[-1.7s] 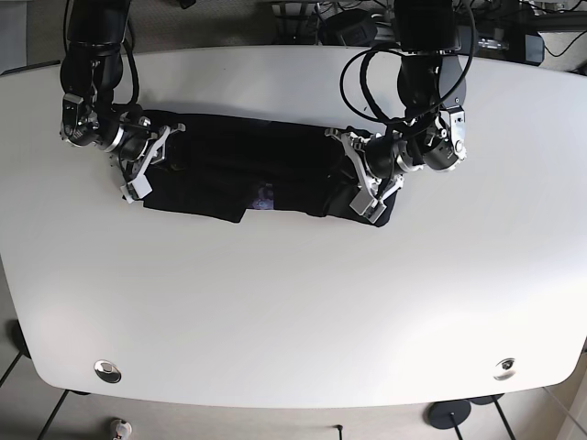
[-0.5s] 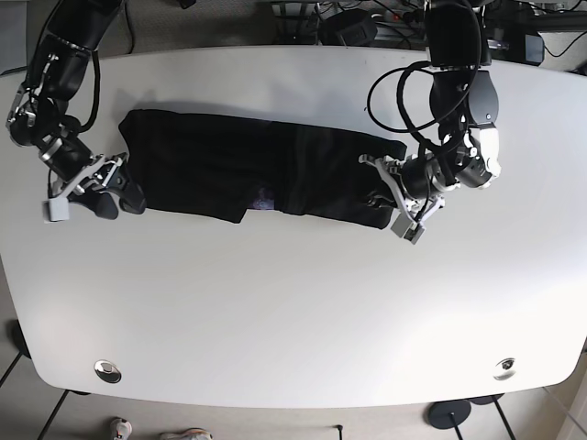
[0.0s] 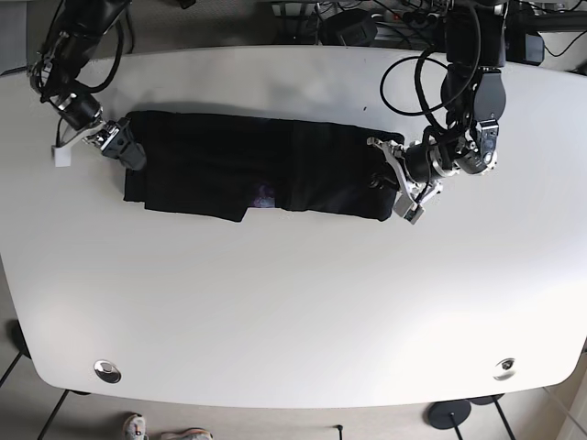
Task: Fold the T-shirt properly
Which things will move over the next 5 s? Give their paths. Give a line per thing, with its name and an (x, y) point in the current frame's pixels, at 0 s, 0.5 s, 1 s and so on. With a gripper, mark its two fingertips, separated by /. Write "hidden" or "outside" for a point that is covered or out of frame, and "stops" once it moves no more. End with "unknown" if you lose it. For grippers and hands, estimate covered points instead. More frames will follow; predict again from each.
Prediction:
black T-shirt: (261, 167) (268, 165) (273, 174) (285, 178) (304, 178) (315, 179) (315, 179) (315, 179) (331, 177) stops
robot's left gripper: (371, 192)/(367, 190) (376, 179)/(373, 177) (363, 175)/(361, 174) (337, 171)/(334, 169) (336, 170)/(333, 169) (421, 183)/(418, 182) (513, 170)/(510, 169) (490, 155)/(487, 154) (489, 153)/(486, 153) (489, 166)/(486, 165) (375, 206)/(372, 204)
robot's right gripper: (135, 167)/(117, 155) (169, 162)/(163, 161) (159, 194)/(156, 195) (277, 197)/(274, 199) (327, 201)/(323, 202) (360, 208)/(324, 224) (381, 149)/(348, 178) (372, 152)/(347, 182) (391, 184)/(388, 187) (425, 153)/(397, 186) (300, 198)/(288, 204)

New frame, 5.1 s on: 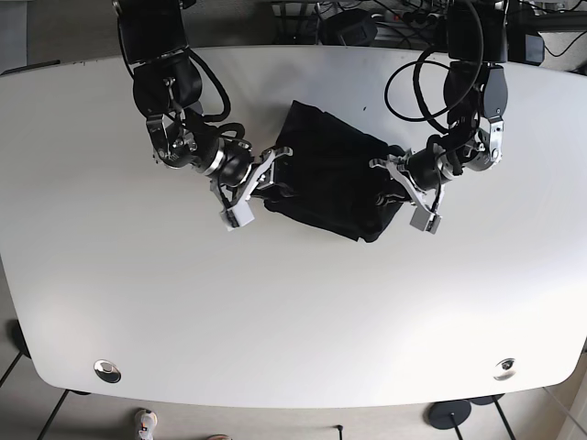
black T-shirt: (336, 176) (341, 178) (341, 178) (327, 200) (327, 200) (381, 215) (476, 196) (574, 149) stops
robot's left gripper: (374, 207)/(371, 207) (390, 218)/(388, 216) (401, 178)/(399, 177) (367, 263)/(364, 263) (371, 265)/(339, 264) (351, 229)/(316, 218) (550, 204)/(523, 206) outside/(582, 169) (485, 226)/(458, 209) (413, 164)/(376, 155) (406, 19)/(367, 12)
robot's right gripper: (293, 194)/(282, 198) (295, 196)/(284, 202) (271, 209)/(261, 213) (282, 160)/(272, 166) (258, 184)/(247, 189) (244, 189)/(233, 194) (248, 197)/(237, 202) (251, 190)/(239, 196) (216, 191)/(203, 197) (158, 150)/(145, 153) (160, 44)/(149, 47)

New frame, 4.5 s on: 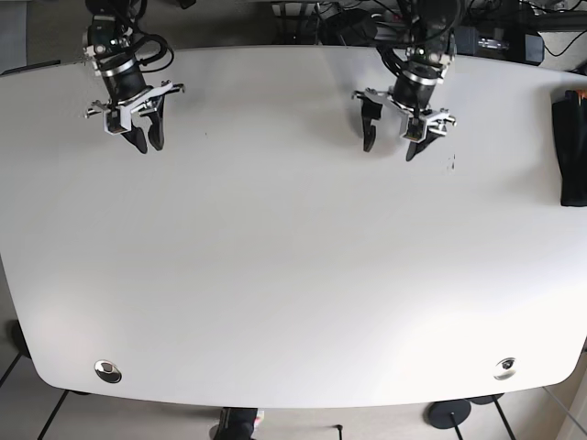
robot's left gripper: (413, 164)/(376, 155) (406, 19)/(367, 12) outside outside outside outside outside outside (472, 34)/(432, 31) (496, 118)/(457, 120) (386, 202)/(344, 177)
robot's right gripper: (158, 150)/(145, 153) (160, 44)/(149, 47) outside outside outside outside outside outside (136, 24)/(123, 26) (150, 109)/(136, 112) (174, 168)/(161, 169)

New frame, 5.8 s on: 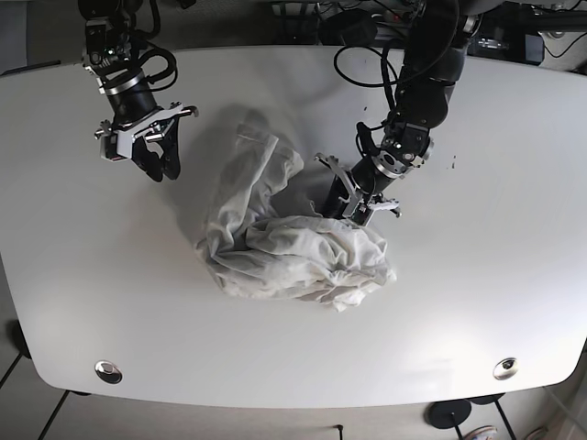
white printed T-shirt: (286, 236) (329, 211) (340, 246) (330, 319) (319, 338) (307, 320) (296, 302) (295, 290) (296, 279) stops
robot's left gripper: (333, 197)/(330, 195) (446, 159)/(442, 158) (472, 313)/(467, 311) outside outside outside (301, 325)/(297, 321) (346, 235)/(320, 206) (517, 238)/(494, 232) (547, 202)/(526, 199) (542, 200)/(522, 196)
robot's right gripper: (172, 177)/(159, 179) (218, 228)/(205, 234) (225, 207)/(212, 215) (222, 186)/(210, 193) (235, 179)/(201, 199) (238, 180)/(205, 200) (238, 181)/(204, 201) (218, 190)/(183, 207) (309, 152)/(281, 186) (345, 127)/(328, 165) (331, 165)/(312, 190)

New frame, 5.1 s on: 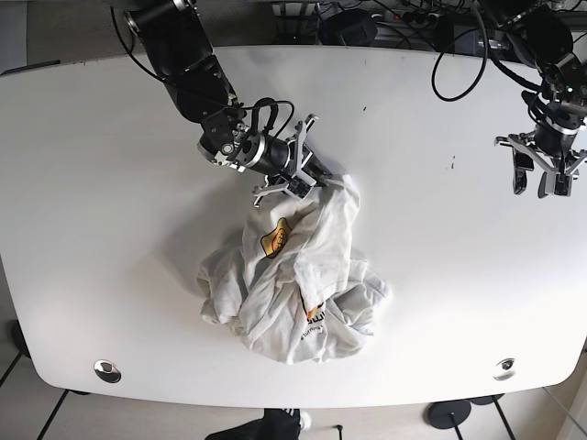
white printed T-shirt: (295, 278) (286, 269) (279, 263) (278, 262) (296, 265) (307, 312) (304, 345) (311, 282) (325, 206) (325, 191) (323, 188)
robot's left gripper: (543, 202)/(522, 198) (467, 279)/(448, 279) (407, 306)/(372, 305) (362, 287)/(354, 286) (449, 295)/(448, 295) (553, 389)/(552, 389) outside (551, 240)/(550, 241) (559, 170)/(558, 170) (564, 167)/(538, 169) (499, 272)/(470, 267)
robot's right gripper: (323, 173)/(319, 179) (268, 154)/(264, 156) (221, 159)/(218, 160) (221, 159)/(218, 161) (154, 205)/(150, 206) (97, 368)/(93, 368) outside (116, 224)/(113, 225) (132, 147)/(129, 148) (135, 130)/(132, 130) (136, 124)/(133, 124)

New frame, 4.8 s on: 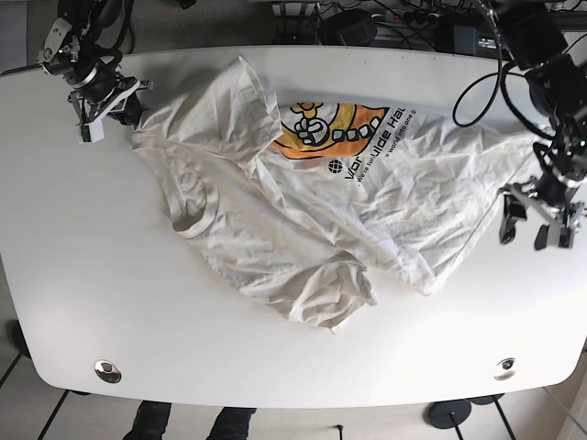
white printed T-shirt: (323, 188) (323, 188) (323, 188) (325, 199) (348, 284) (338, 293) (318, 280) (325, 270) (332, 260) (332, 264) (327, 275)
robot's left gripper: (544, 246)/(513, 241) (469, 289)/(444, 290) (435, 274)/(420, 273) (439, 314)/(438, 313) (482, 418)/(480, 418) outside (524, 305)/(523, 305) (529, 197)/(527, 197) (530, 196)/(529, 196) (532, 203)/(531, 203) (520, 159)/(519, 159)
robot's right gripper: (136, 122)/(133, 123) (135, 125)/(132, 125) (135, 125)/(133, 125) (133, 145)/(130, 145) (124, 288)/(121, 289) outside (95, 200)/(93, 200) (161, 191)/(125, 194) (211, 211)/(176, 209) (178, 217)/(176, 217) (124, 130)/(122, 130)

